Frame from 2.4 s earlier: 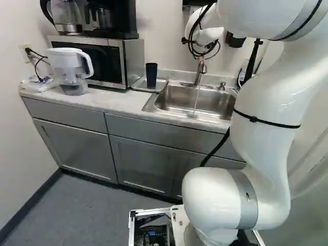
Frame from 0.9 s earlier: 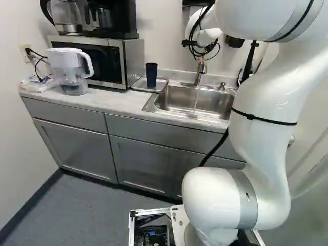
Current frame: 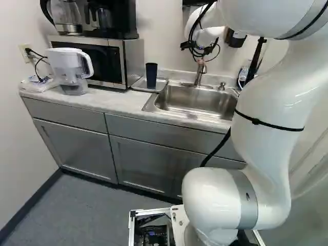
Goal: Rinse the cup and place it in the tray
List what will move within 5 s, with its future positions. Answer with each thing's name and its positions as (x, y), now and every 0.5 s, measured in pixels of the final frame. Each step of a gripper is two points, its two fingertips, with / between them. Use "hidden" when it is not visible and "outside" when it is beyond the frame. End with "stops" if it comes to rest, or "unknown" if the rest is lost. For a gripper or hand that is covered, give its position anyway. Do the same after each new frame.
robot gripper: (182, 49)/(201, 62) (181, 50)/(200, 63) (179, 47)/(198, 61) (175, 46)/(196, 60) (170, 50)/(192, 63) (168, 58)/(193, 66) (169, 67)/(197, 70) (174, 73)/(203, 74) (179, 74)/(209, 76) stops

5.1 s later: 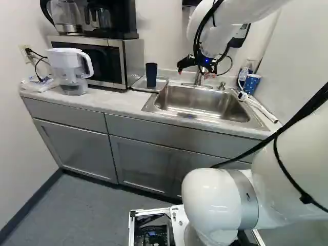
metal faucet handle: hidden hidden hidden hidden (194, 57) (192, 56) (190, 56) (189, 55) stops

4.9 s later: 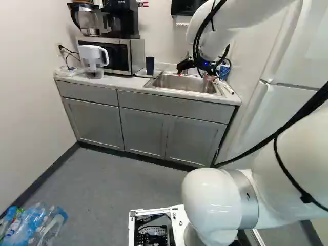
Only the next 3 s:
robot gripper: (179, 75)/(209, 78) (178, 79)/(207, 86) (175, 85)/(202, 96) (173, 93)/(199, 110) (170, 102)/(196, 125) (168, 109)/(196, 136) (168, 113)/(196, 142)

